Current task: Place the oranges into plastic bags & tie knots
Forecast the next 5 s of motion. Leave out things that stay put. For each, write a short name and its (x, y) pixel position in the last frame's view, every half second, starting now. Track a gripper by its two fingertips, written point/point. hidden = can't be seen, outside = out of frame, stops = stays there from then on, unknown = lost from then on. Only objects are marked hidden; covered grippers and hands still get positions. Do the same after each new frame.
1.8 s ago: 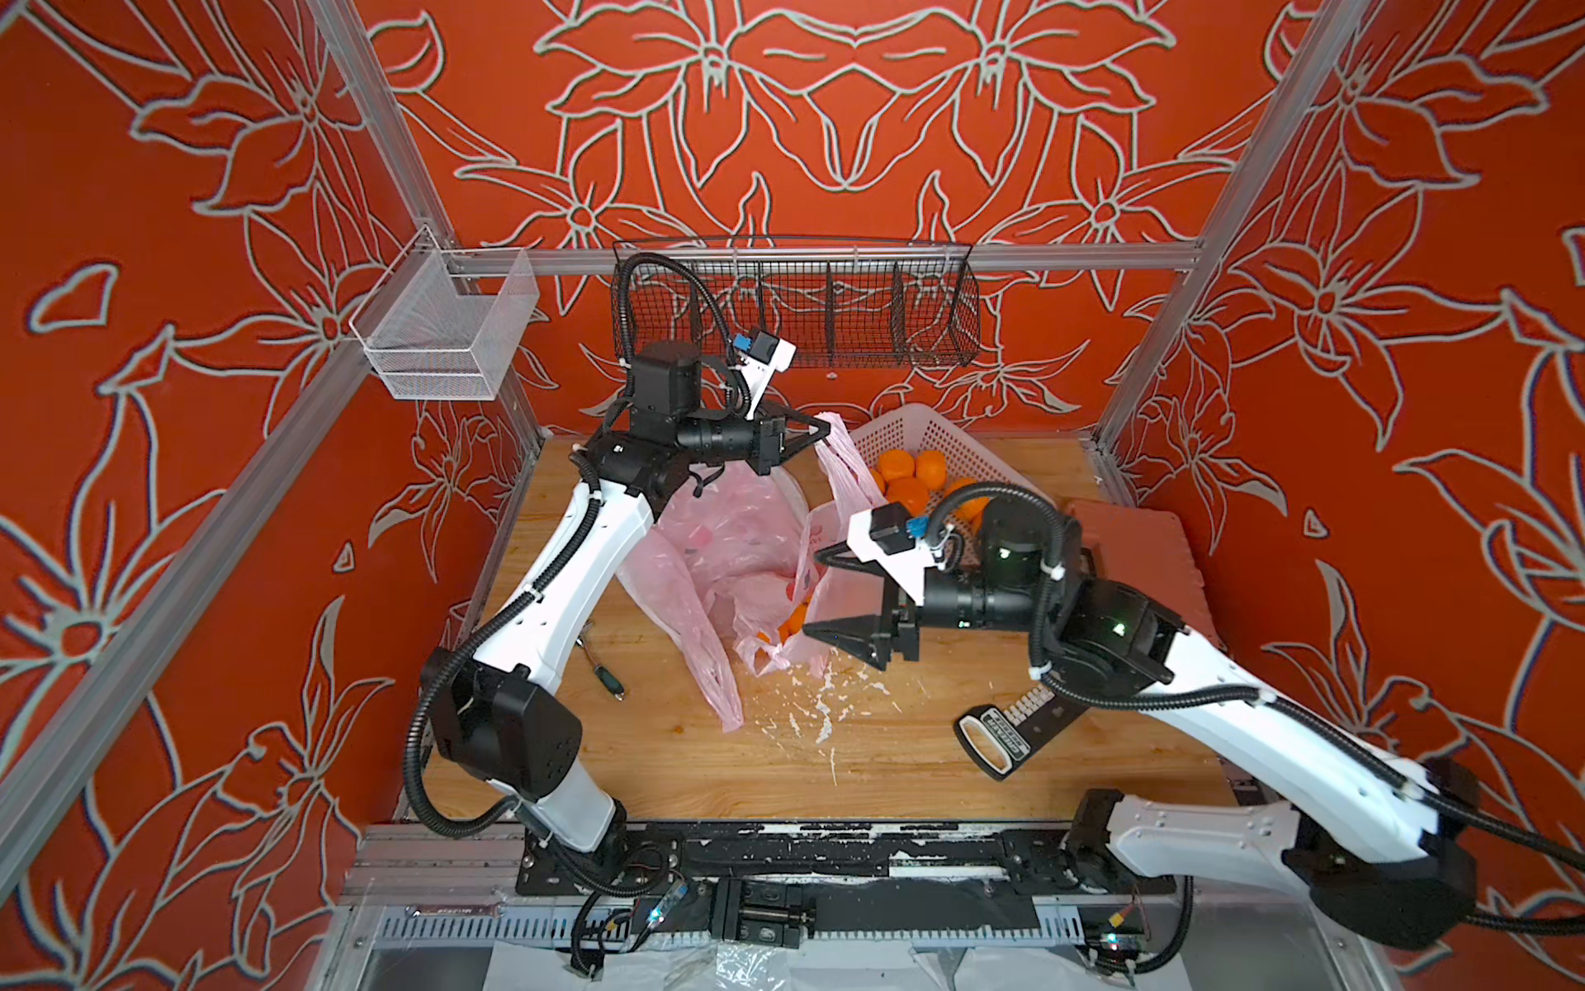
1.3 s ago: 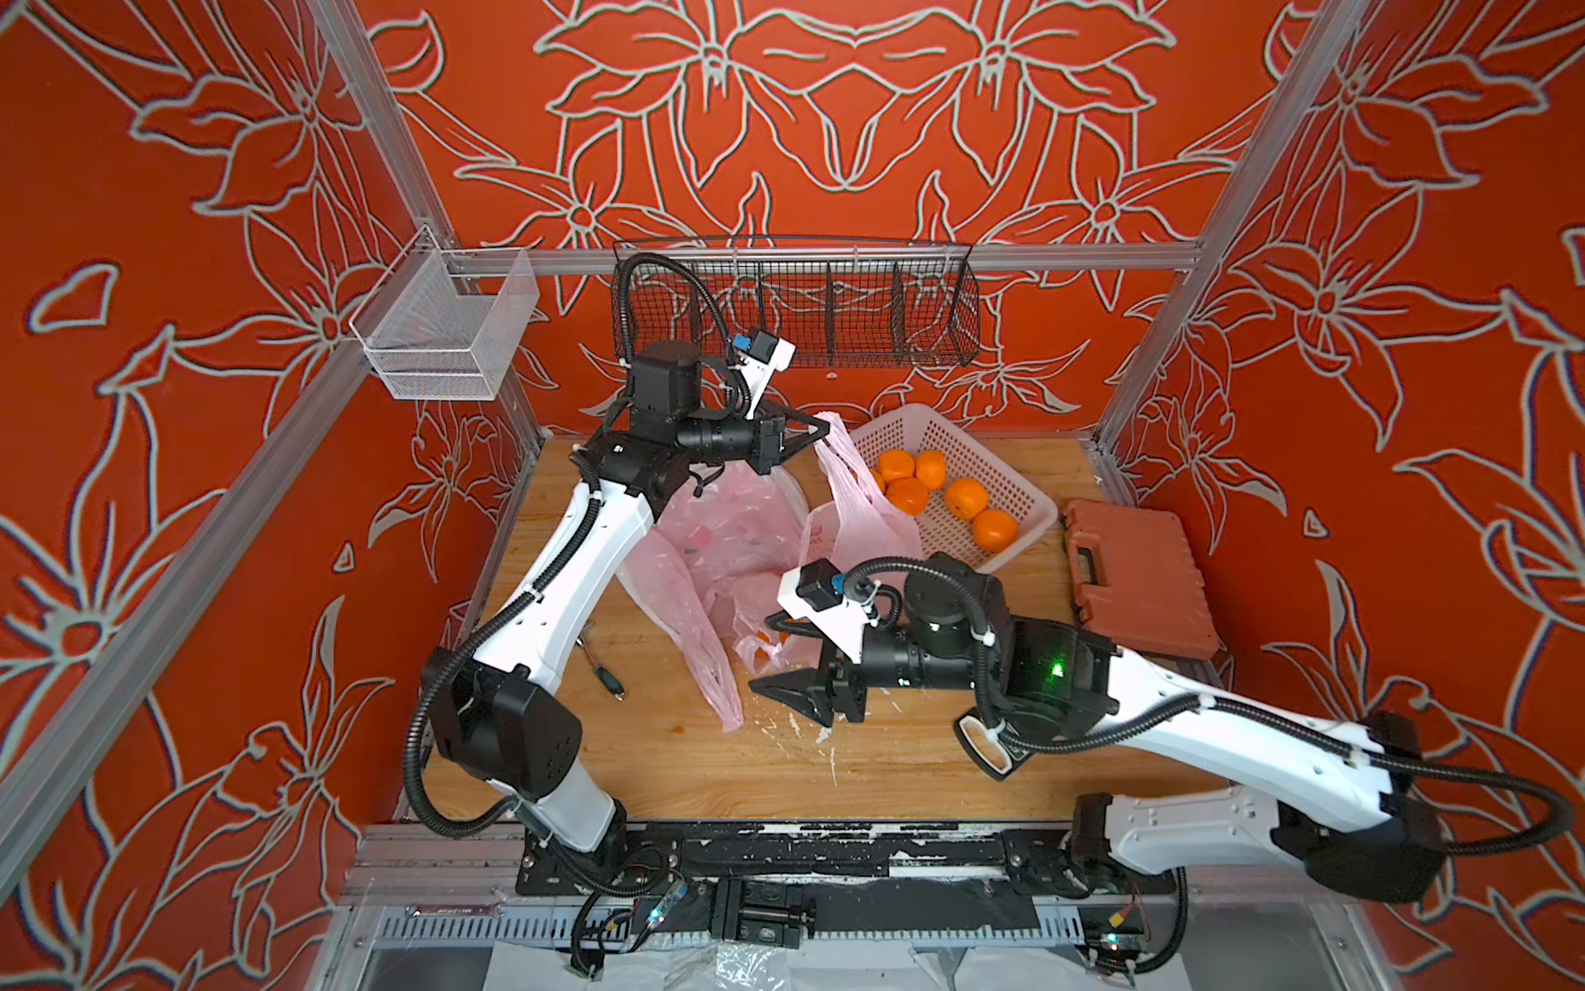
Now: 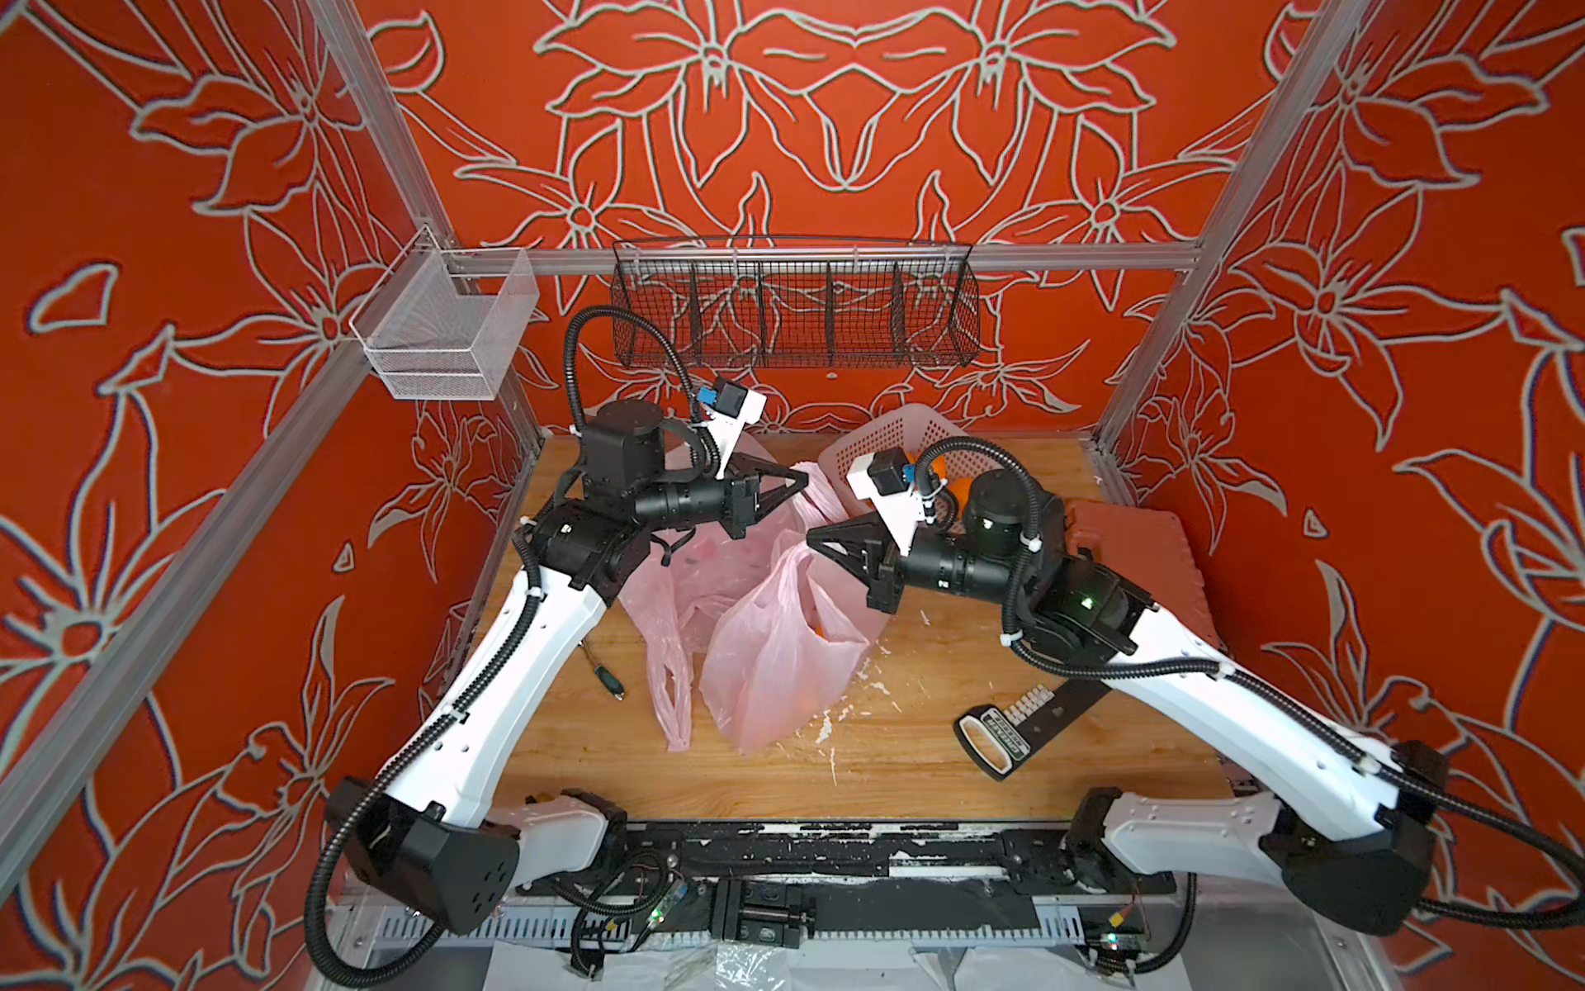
left gripper: (807, 476)/(807, 483) (783, 466)/(806, 494) (745, 460)/(784, 504) (756, 458)/(784, 497) (769, 469)/(787, 500) (768, 490)/(783, 516) (769, 500)/(777, 518) (770, 511)/(771, 520) (780, 515)/(780, 520) (778, 510)/(778, 518) (790, 498)/(790, 505)
right gripper: (807, 533)/(807, 540) (801, 531)/(801, 539) (790, 535)/(790, 542) (785, 512)/(785, 520) (778, 494)/(778, 501) (779, 489)/(775, 504) (801, 487)/(787, 519) (823, 484)/(800, 535) (812, 528)/(790, 580) (792, 533)/(768, 577) (815, 520)/(802, 543)

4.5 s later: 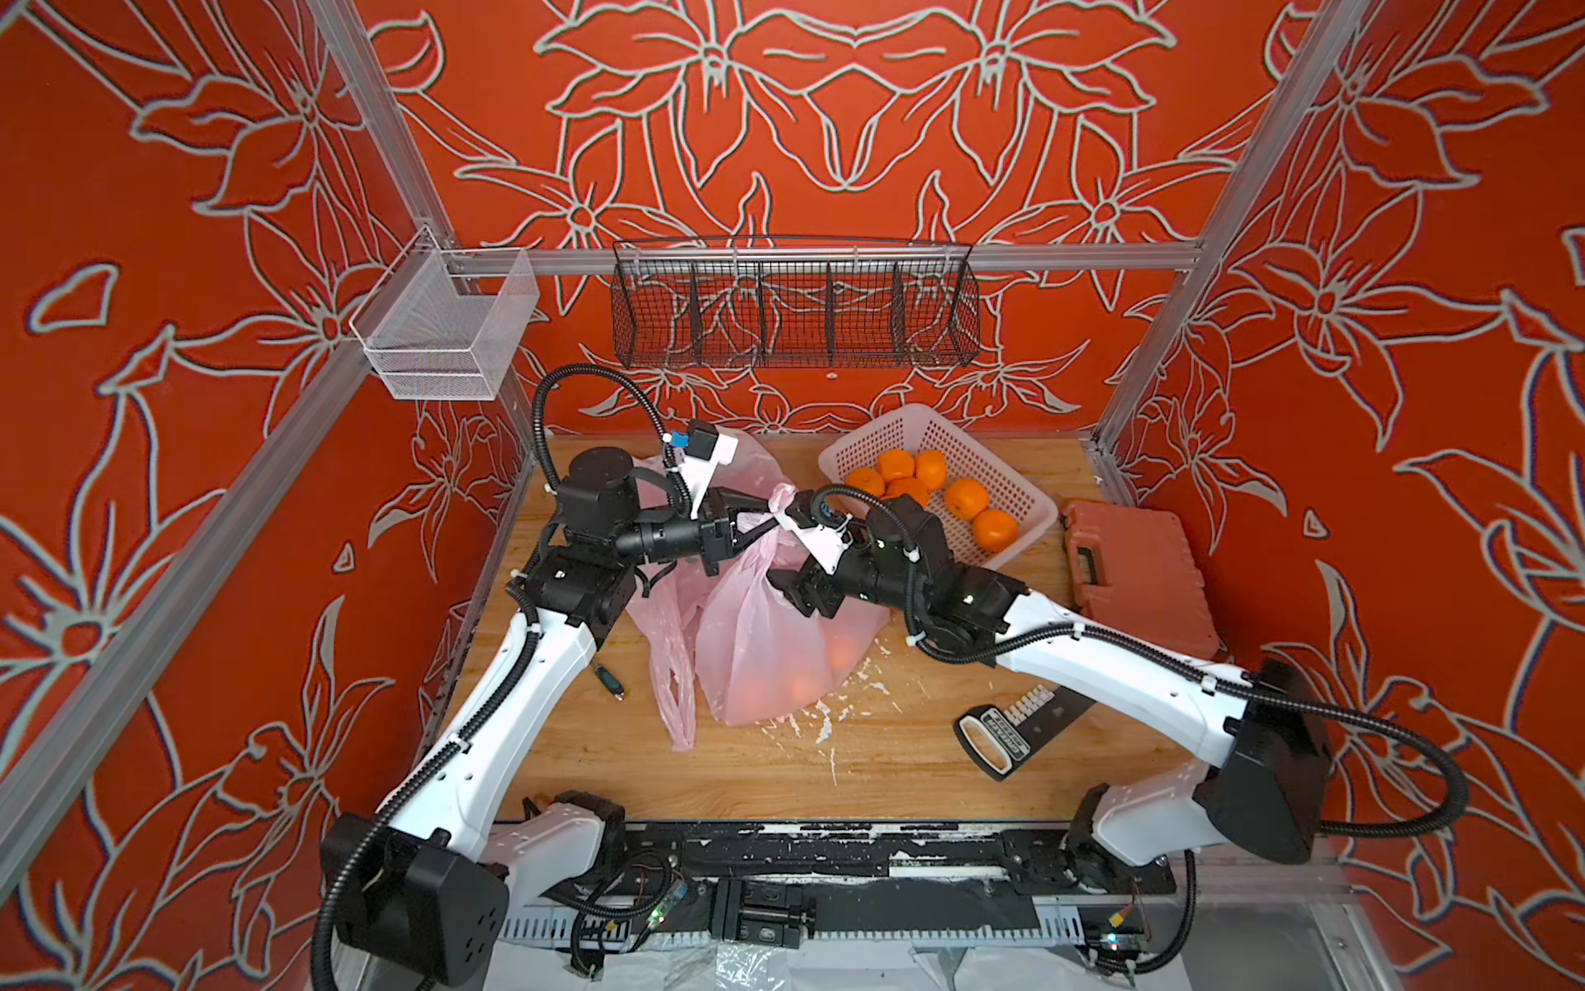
left gripper: (778, 510)/(778, 518) (790, 498)/(790, 505) (800, 493)/(817, 520) (800, 498)/(817, 550) (800, 500)/(817, 558) (801, 498)/(818, 560) (805, 505)/(818, 552) (810, 518)/(814, 540) (812, 525)/(812, 533) stops
right gripper: (792, 533)/(768, 577) (815, 520)/(802, 543) (837, 550)/(827, 562) (825, 565)/(825, 572) (809, 573)/(809, 581) (806, 588)/(806, 595) (810, 564)/(806, 580) (822, 521)/(811, 552) (816, 500)/(803, 529) (795, 503)/(795, 510) (810, 508)/(810, 515)

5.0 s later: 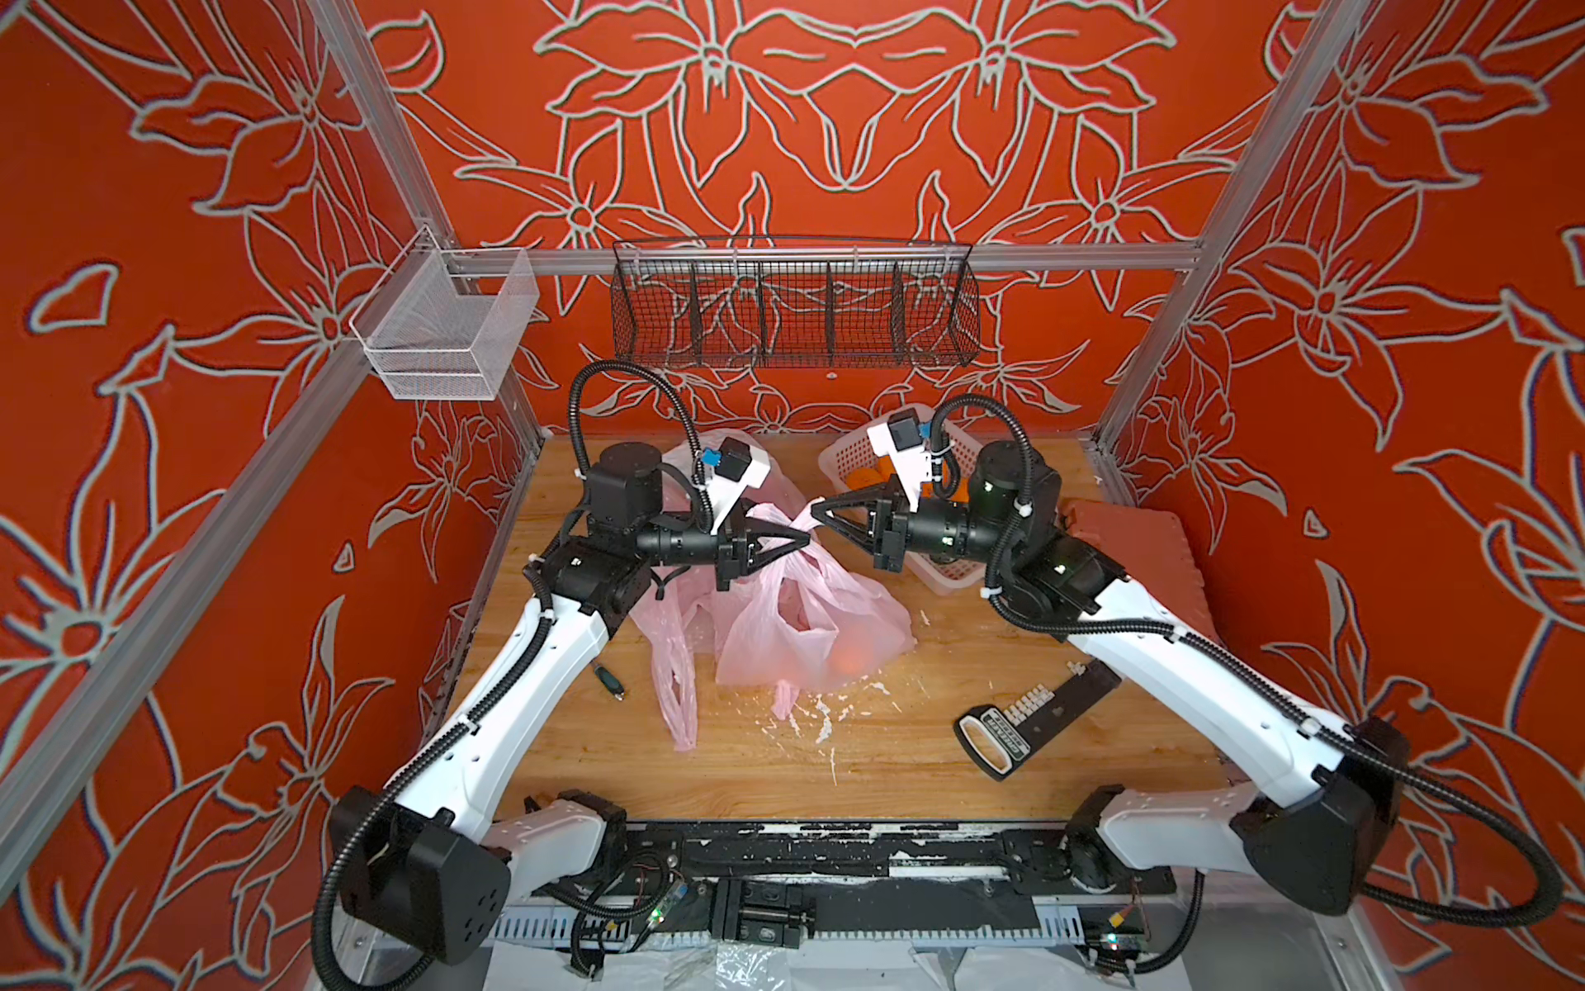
left gripper: (810, 535)/(810, 543) (802, 520)/(802, 528) (797, 513)/(797, 520) (790, 510)/(790, 518) (785, 509)/(791, 536) (779, 507)/(792, 555) (773, 506)/(795, 567) (771, 515)/(804, 553) (800, 538)/(800, 545) stops
right gripper: (810, 508)/(810, 515) (840, 518)/(810, 567) (797, 535)/(778, 590) (783, 533)/(775, 560) (769, 538)/(768, 567) (756, 543)/(761, 574) (754, 549)/(761, 577) (787, 556)/(783, 567) (785, 560)/(783, 567) (807, 523)/(790, 562) (802, 520)/(790, 543)

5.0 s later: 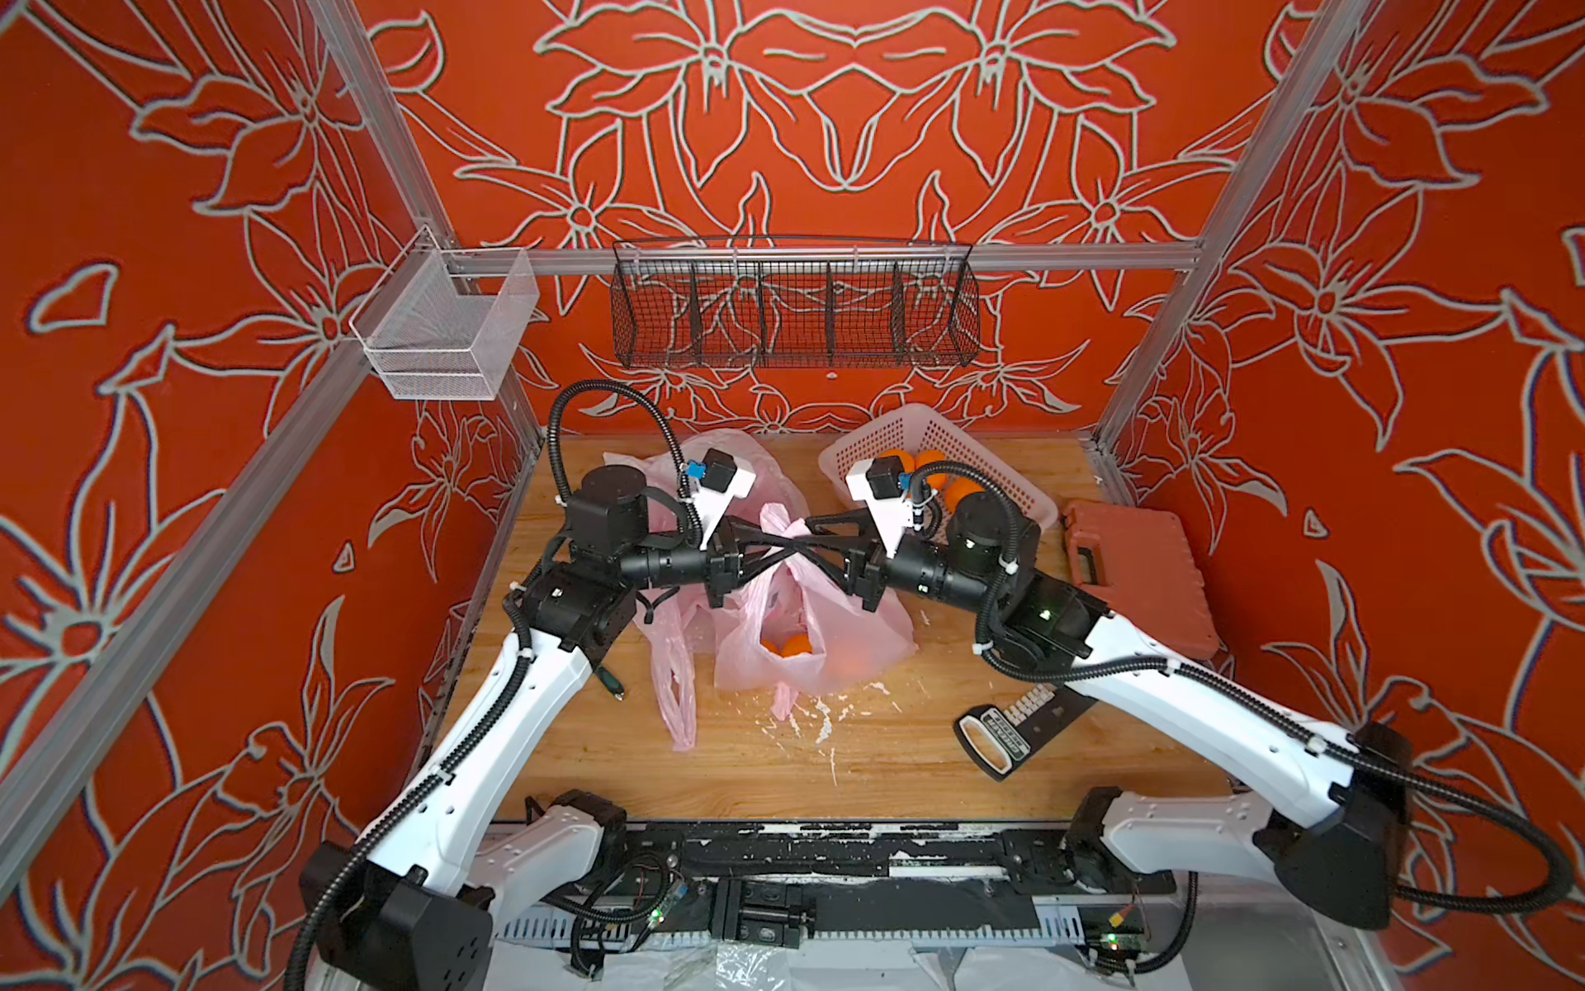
left gripper: (797, 543)/(797, 548) (797, 544)/(797, 549) (794, 539)/(794, 545) (787, 524)/(787, 531) (783, 515)/(783, 523) (780, 510)/(780, 517) (776, 500)/(776, 507) (770, 500)/(770, 508) (765, 498)/(765, 505) (773, 525)/(773, 533) (815, 639)/(815, 647)
right gripper: (802, 520)/(790, 543) (806, 519)/(802, 530) (809, 518)/(807, 528) (808, 518)/(799, 536) (805, 515)/(785, 544) (791, 502)/(764, 543) (772, 484)/(747, 537) (758, 488)/(738, 533) (733, 493)/(741, 513) (795, 518)/(788, 533) (820, 508)/(812, 520)

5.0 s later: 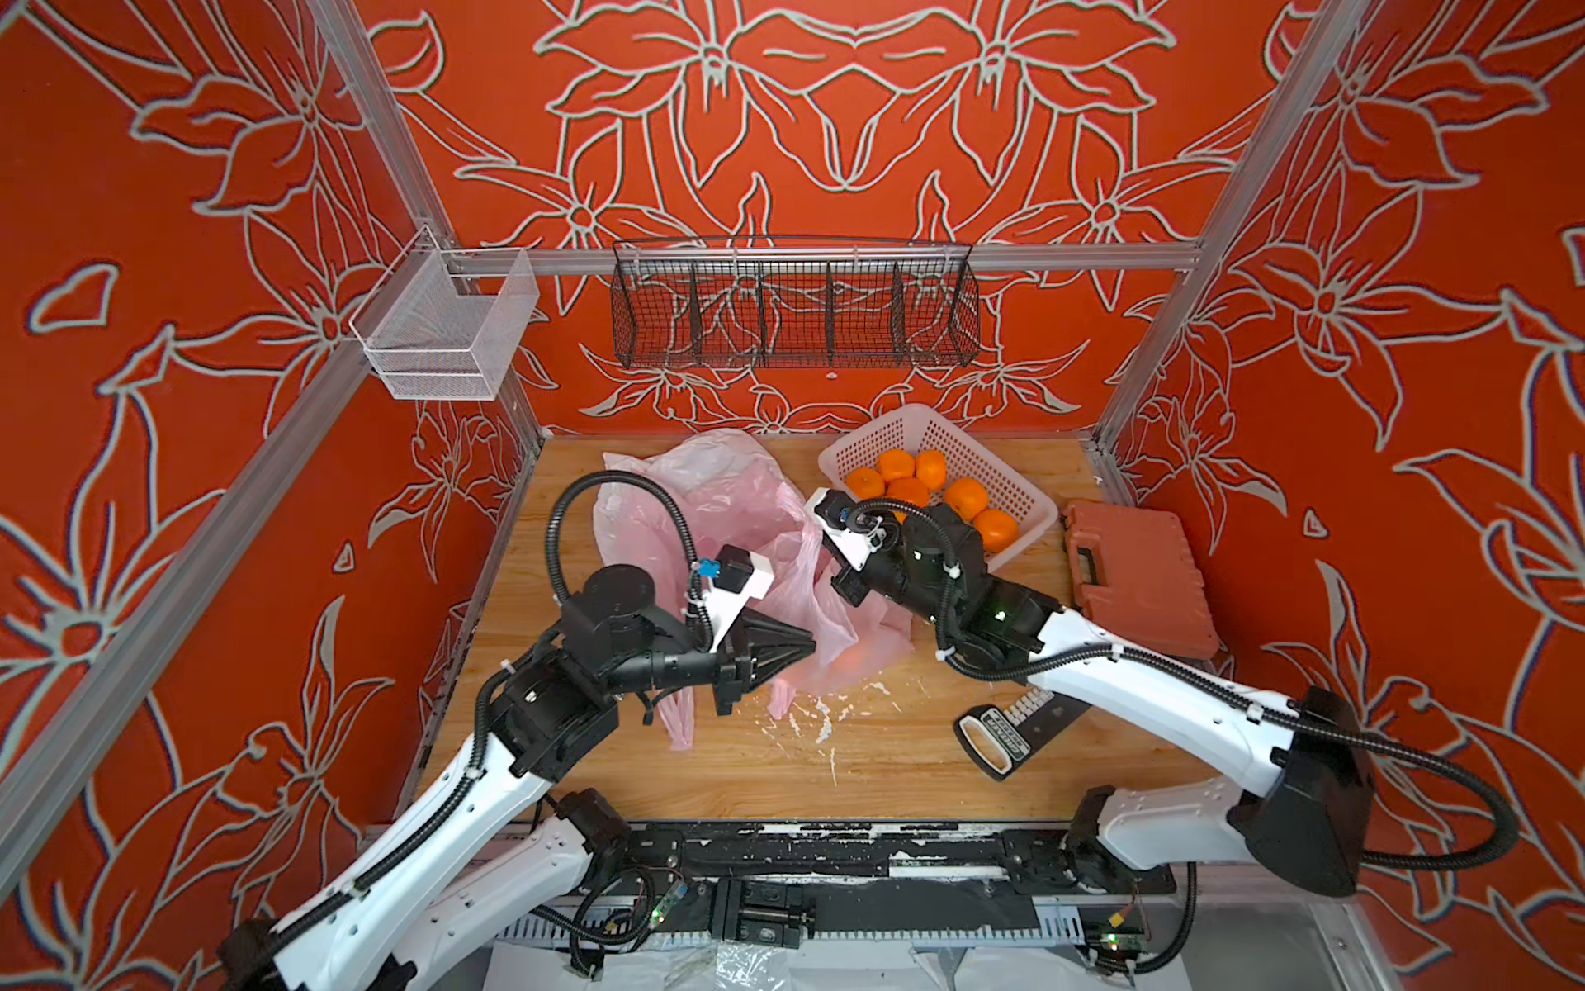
pink plastic bag with oranges: (827, 614) (835, 617) (844, 622) (849, 624) (853, 626) (857, 628) stops
left gripper: (815, 639)/(815, 647) (844, 605)/(847, 612) (830, 565)/(832, 572) (825, 570)/(828, 577) (821, 575)/(824, 583) (817, 570)/(819, 577) (813, 567)/(815, 574) (813, 585)/(829, 608) (829, 587)/(839, 600) (842, 587)/(847, 599) (844, 587)/(849, 597)
right gripper: (820, 508)/(812, 520) (822, 510)/(817, 528) (832, 543)/(827, 555) (834, 549)/(829, 560) (836, 555)/(831, 565) (842, 565)/(837, 575) (842, 574)/(837, 582) (840, 574)/(835, 584) (842, 584)/(837, 592) stops

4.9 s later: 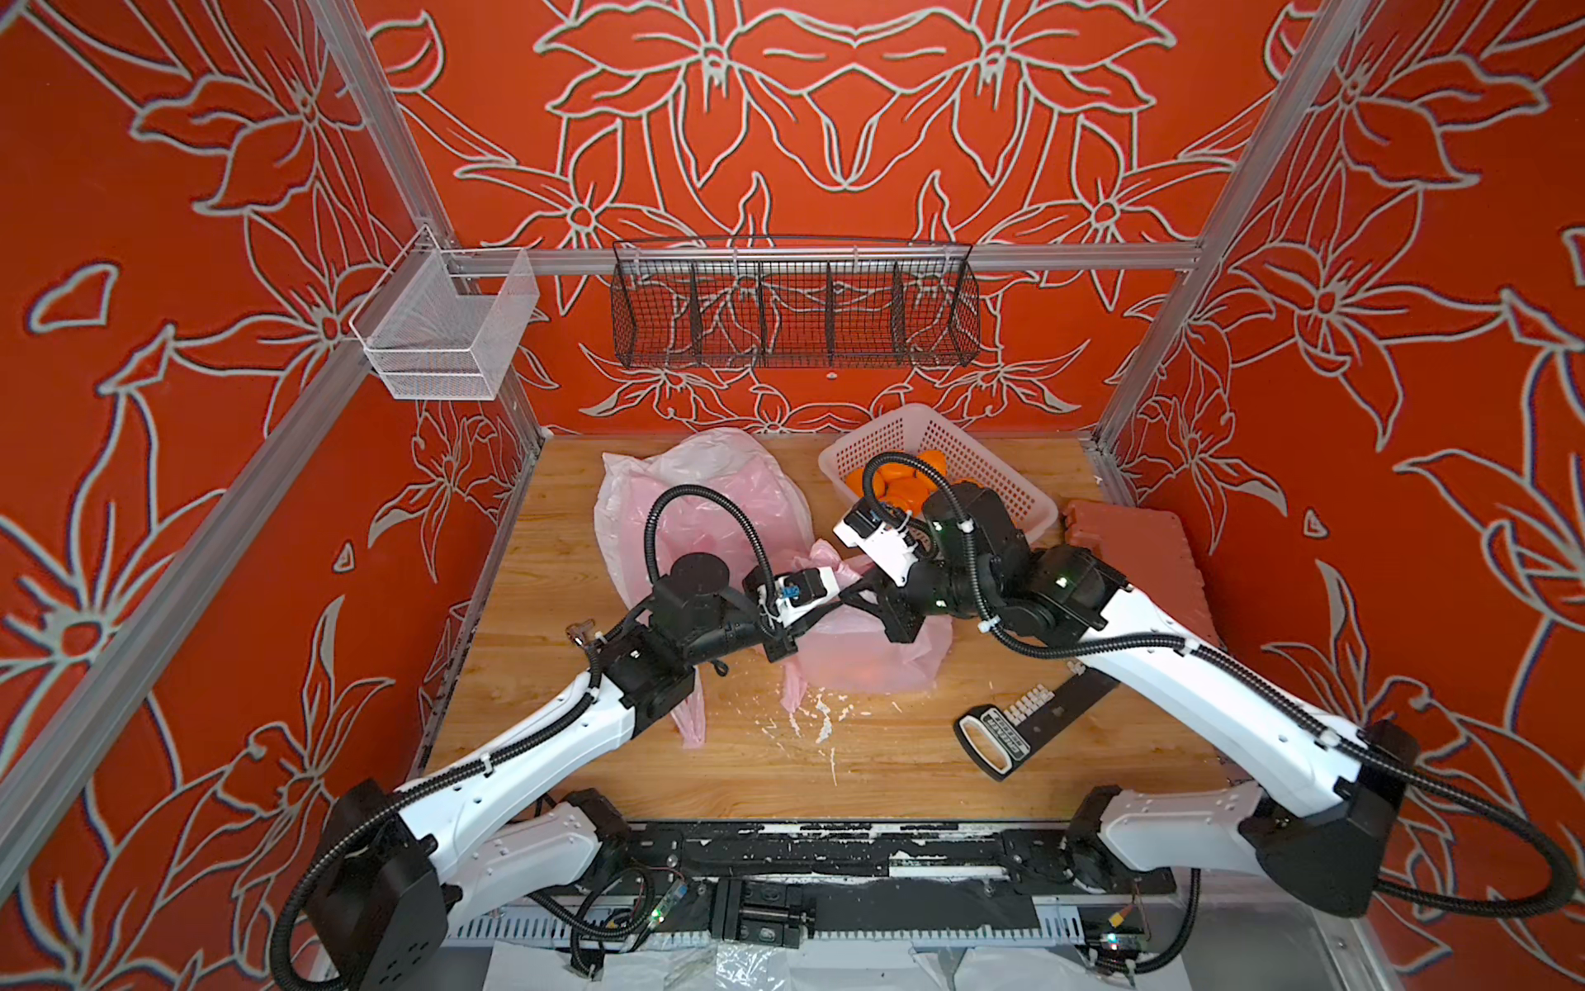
right gripper: (844, 587)/(840, 595) (843, 587)/(840, 596) (841, 585)/(839, 595) (839, 577)/(836, 587) (836, 576)/(834, 589) (842, 566)/(831, 591) (856, 545)/(836, 574) (847, 542)/(844, 550) (857, 574)/(852, 584) (852, 600)/(849, 609) (832, 590)/(830, 597)

